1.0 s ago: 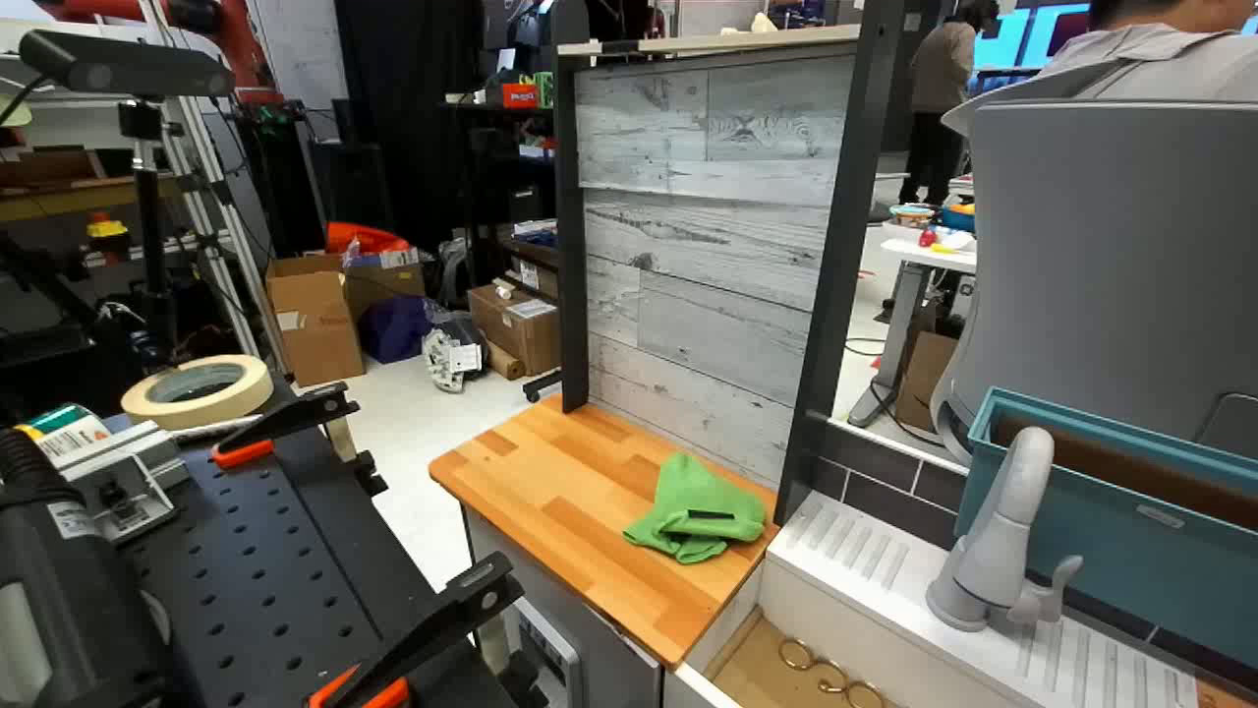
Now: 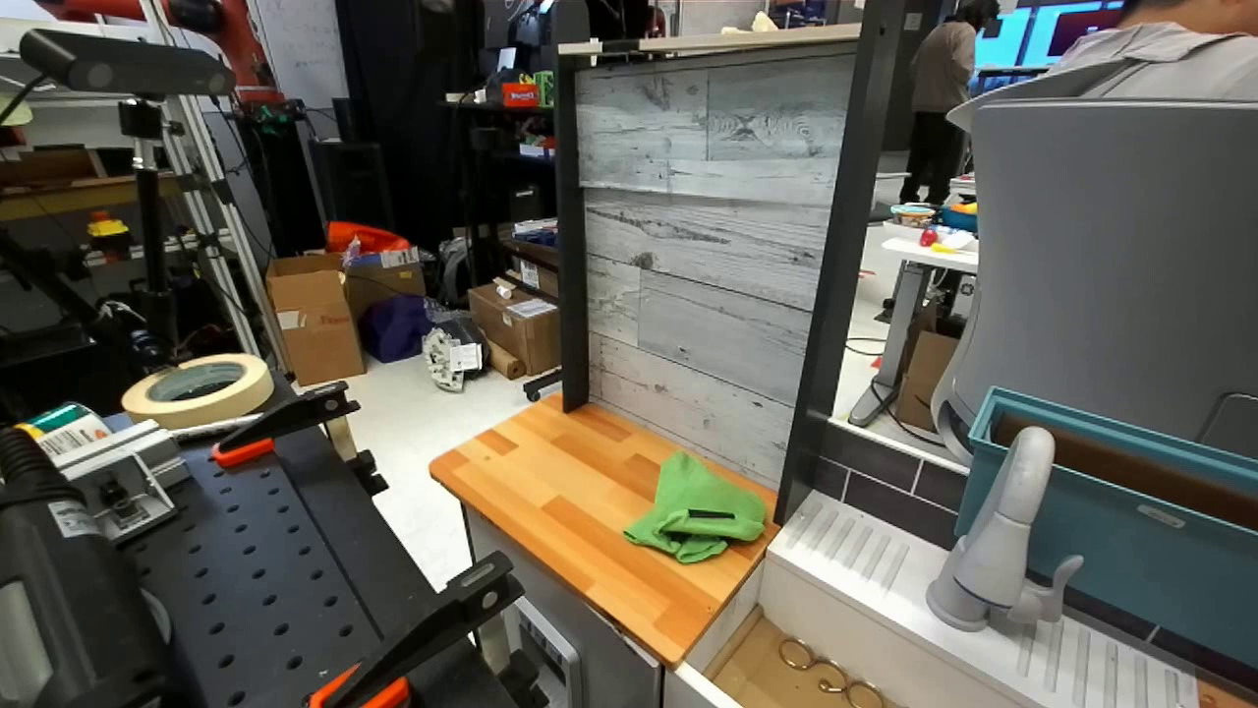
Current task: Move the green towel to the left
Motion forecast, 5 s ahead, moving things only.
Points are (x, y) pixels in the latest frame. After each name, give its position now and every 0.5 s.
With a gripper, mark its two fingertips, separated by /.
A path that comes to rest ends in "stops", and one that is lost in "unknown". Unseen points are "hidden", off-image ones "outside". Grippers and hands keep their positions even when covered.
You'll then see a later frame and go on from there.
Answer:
green towel: (696, 509) (696, 509) (696, 509) (696, 509) (696, 509) (696, 509) (696, 511) (678, 507) (627, 480) (569, 450) (576, 452)
gripper: (446, 61)/(436, 68) (610, 280)/(592, 240) (652, 437)/(635, 379) (663, 439)/(645, 381) (682, 467)/(665, 409) (688, 510)/(668, 456) (686, 538)/(665, 485) (676, 551)/(654, 499) (622, 523)/(595, 481) (564, 481)/(535, 448) (581, 464)/(550, 436)

